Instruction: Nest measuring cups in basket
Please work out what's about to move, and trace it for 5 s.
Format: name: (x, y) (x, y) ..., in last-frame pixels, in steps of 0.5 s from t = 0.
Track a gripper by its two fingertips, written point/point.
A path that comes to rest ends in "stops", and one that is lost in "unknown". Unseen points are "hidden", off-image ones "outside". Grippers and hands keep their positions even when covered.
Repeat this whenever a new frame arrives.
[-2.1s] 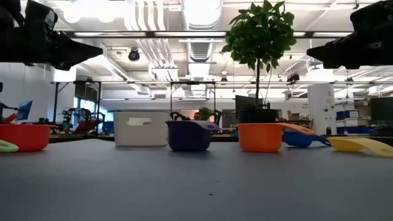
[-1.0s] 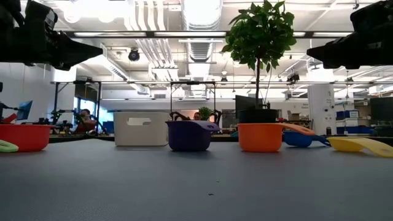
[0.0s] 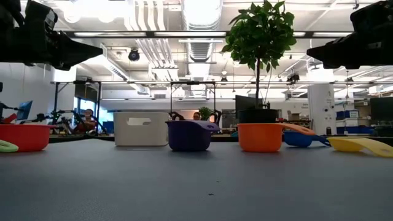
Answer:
robot's left gripper: (102, 53)/(102, 53) (102, 51)/(102, 51) (101, 42)/(101, 42) (93, 10)/(93, 10) (100, 1)/(100, 1) outside (171, 17)/(171, 17) (229, 45)/(229, 43) (259, 91)/(259, 91) (259, 124)/(259, 127) (258, 128)/(258, 129)
robot's right gripper: (312, 57)/(312, 57) (311, 37)/(311, 37) (313, 22)/(313, 22) (319, 0)/(319, 0) outside outside stops

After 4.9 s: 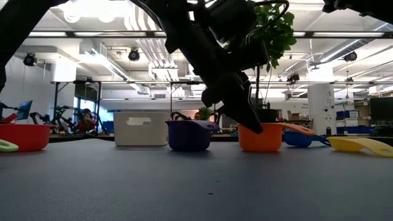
orange measuring cup: (265, 136) (261, 136) (263, 115) (207, 77) (196, 92) (191, 116) (189, 131) stops
robot's left gripper: (259, 127)/(259, 129) (258, 128)/(258, 129) (260, 105)/(260, 105) (195, 53)/(195, 53) (186, 84)/(186, 84) (182, 100)/(180, 101) (183, 97)/(178, 98) (173, 95)/(168, 95) (116, 76)/(113, 73) (44, 108)/(45, 106) (45, 102)/(46, 99)

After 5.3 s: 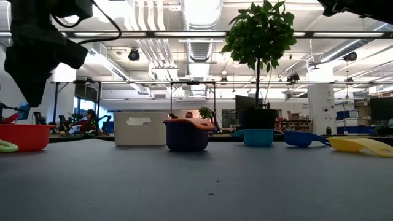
red measuring cup: (23, 137) (23, 137) (23, 137) (23, 137) (23, 137) (22, 137) (20, 136) (18, 136) (104, 83) (162, 66) (176, 100)
robot's left gripper: (33, 106)/(34, 104) (25, 113)/(27, 111) (26, 125)/(29, 123) (35, 118)/(37, 115) outside outside (13, 125)/(14, 129) (17, 132)/(17, 132) (94, 83)/(94, 83) (173, 55)/(173, 55) (181, 89)/(182, 89)

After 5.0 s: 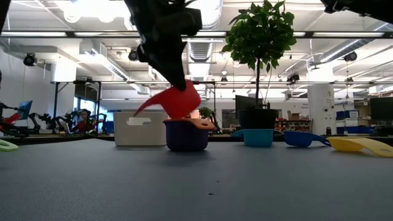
red measuring cup: (176, 100) (183, 117) (183, 123) (184, 127) (184, 127) (184, 127) (186, 127) stops
robot's left gripper: (181, 89)/(182, 89) (180, 92)/(182, 92) (196, 82)/(196, 82) (138, 105)/(137, 106) (156, 112)/(155, 112) (136, 115)/(135, 116) (160, 120)/(159, 121) (170, 109)/(169, 110) (154, 109)/(153, 110) (158, 114)/(157, 115) (162, 120)/(161, 121)
robot's right gripper: outside outside outside outside outside outside outside outside (260, 31)/(260, 31) (251, 82)/(251, 82) (234, 114)/(234, 114)

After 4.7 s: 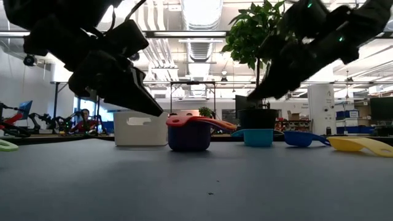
robot's left gripper: (160, 112)/(159, 112) (166, 122)/(165, 122) (172, 122)/(172, 123) (182, 118)/(182, 119) (177, 117)/(177, 118) (193, 120)/(193, 120) (199, 117)/(199, 117) (202, 104)/(202, 104) (200, 109)/(201, 109) (172, 34)/(171, 34) outside
robot's right gripper: (246, 97)/(246, 97) (233, 126)/(233, 126) (230, 130)/(230, 130) (223, 120)/(223, 120) (228, 117)/(228, 117) (227, 127)/(227, 127) (219, 117)/(219, 117) (223, 115)/(223, 115) (228, 114)/(228, 114) (237, 62)/(237, 62) (216, 56)/(216, 56)

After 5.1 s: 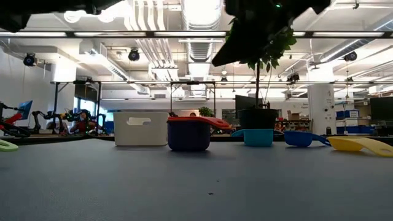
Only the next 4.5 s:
robot's right gripper: (214, 61)/(214, 61) (225, 76)/(225, 76) (232, 59)/(232, 59) (261, 71)/(261, 71) (288, 95)/(288, 95) (284, 103)/(284, 103) (266, 105)/(266, 103) (252, 122)/(253, 118) (254, 129)/(255, 127) (256, 127)/(256, 127)

